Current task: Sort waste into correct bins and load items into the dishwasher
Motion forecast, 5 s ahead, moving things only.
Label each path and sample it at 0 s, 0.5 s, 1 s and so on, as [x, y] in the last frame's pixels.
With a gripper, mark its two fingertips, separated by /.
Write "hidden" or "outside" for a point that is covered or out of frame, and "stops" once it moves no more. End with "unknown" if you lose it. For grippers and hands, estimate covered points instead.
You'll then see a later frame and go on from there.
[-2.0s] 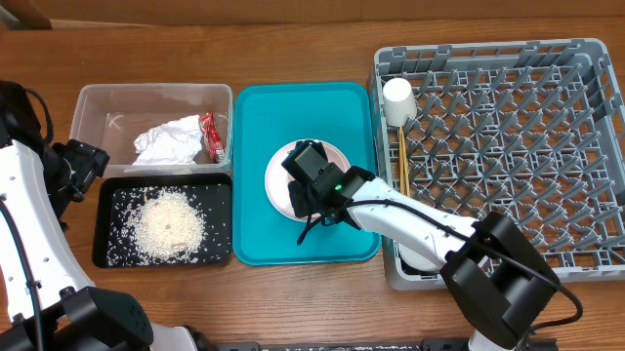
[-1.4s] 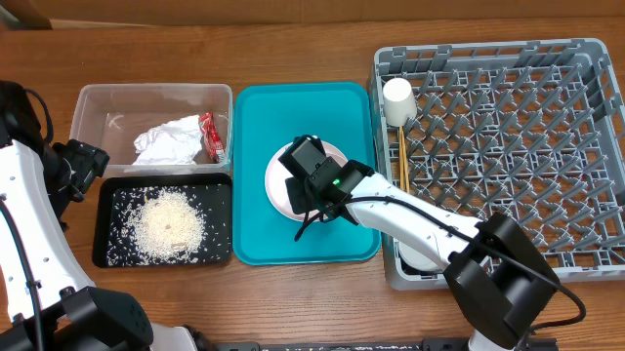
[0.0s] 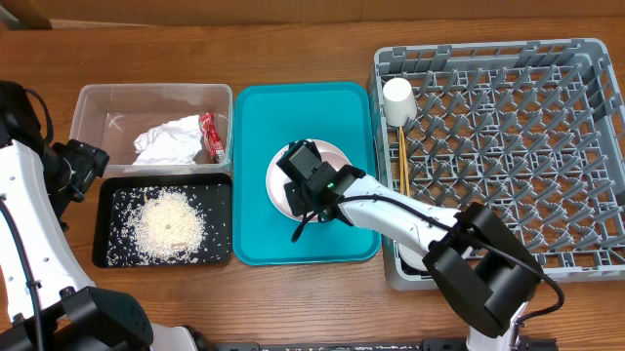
small pink bowl: [317, 177] [341, 141] [403, 113] [405, 131] [409, 147] [415, 157] [413, 159] [412, 159] [411, 150] stops
robot's right gripper: [300, 192]/[303, 191] [286, 160]/[286, 160] [402, 110]/[402, 110] [421, 131]/[421, 131] [406, 137]/[406, 137] [431, 135]/[428, 143] [494, 127]/[485, 144] [454, 136]/[454, 136] [411, 168]/[416, 168] [434, 146]/[439, 147] [397, 136]/[402, 136]

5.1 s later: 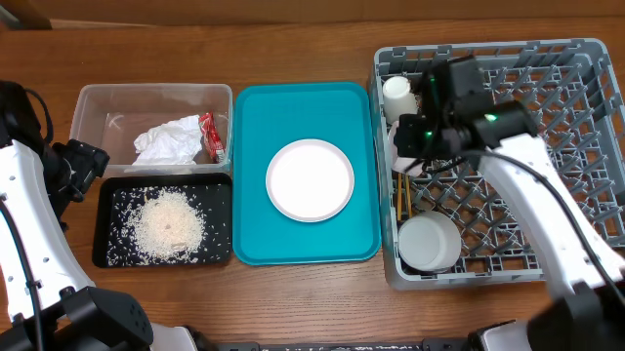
small pink bowl: [412, 148] [418, 156] [423, 163] hidden [425, 161] stops
robot's right gripper: [394, 140]/[398, 140] [413, 152]/[418, 152] [380, 143]/[389, 142] [336, 162]/[356, 156] [303, 184]/[306, 183] [277, 211]/[281, 209] [268, 226]/[273, 223] [262, 233]/[267, 230] [261, 229]/[263, 228] [290, 191]/[291, 191] [286, 204]/[290, 202]

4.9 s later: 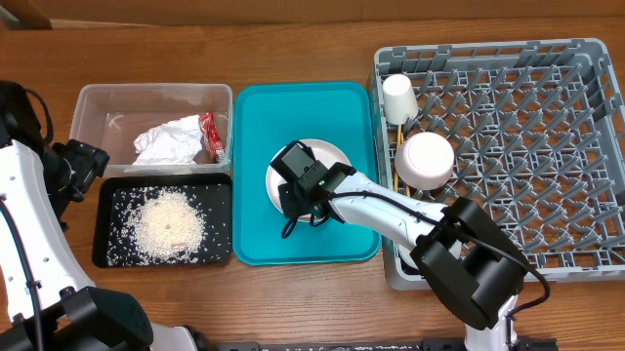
pink plate: [310, 180] [303, 187] [303, 189] [303, 189] [301, 191] [297, 195] [294, 199] [303, 187] [356, 123] [408, 59] [510, 76]
robot's right gripper: [291, 200]/[294, 199] [274, 216]/[278, 214] [296, 172]/[304, 169] [326, 171]/[342, 165] [331, 184]/[348, 177] [314, 195]/[353, 180] [327, 191]/[340, 187] [331, 174]/[331, 174] [365, 117]/[365, 117] [464, 75]/[464, 75] [546, 75]/[546, 75]

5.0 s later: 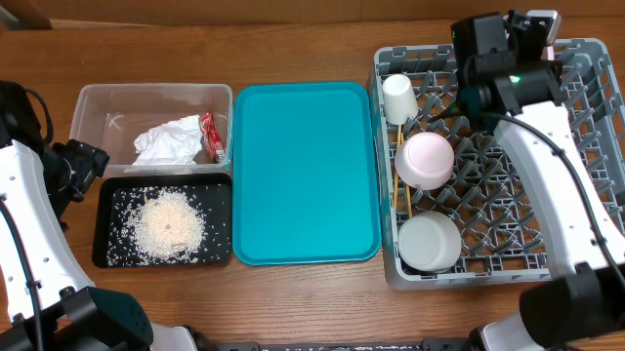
pink plate: [510, 76] [485, 90] [477, 97] [471, 93] [464, 82] [460, 77] stops
robot's right gripper: [546, 75]/[546, 75] [518, 82]/[518, 82] [512, 84]/[513, 84] [503, 85]/[520, 83] [455, 83]/[510, 82] [415, 81]/[470, 82] [413, 82]/[467, 82] [460, 70]/[528, 73] [547, 151]/[623, 149] [529, 191]/[586, 188] [513, 192]/[563, 180]

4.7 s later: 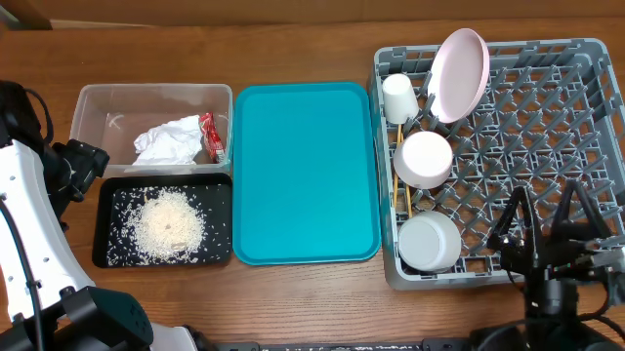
robot's left gripper: [68, 226]/[100, 176] [68, 226]/[100, 176] [68, 226]/[100, 176] [68, 226]/[100, 176] [68, 226]/[100, 176] [68, 226]/[100, 176] [67, 225]/[98, 174] [87, 219]/[131, 167] [110, 251]/[165, 208] [124, 235]/[172, 200] [169, 199]/[209, 186]
robot's right gripper: [525, 183]/[577, 175] [495, 187]/[543, 178] [459, 189]/[503, 188] [452, 194]/[498, 194] stops

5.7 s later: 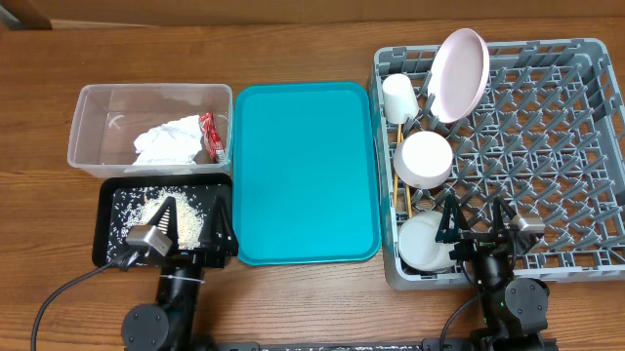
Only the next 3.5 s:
robot's left gripper: [173, 198]/[218, 196] [181, 199]/[230, 199] [185, 207]/[234, 207] stops

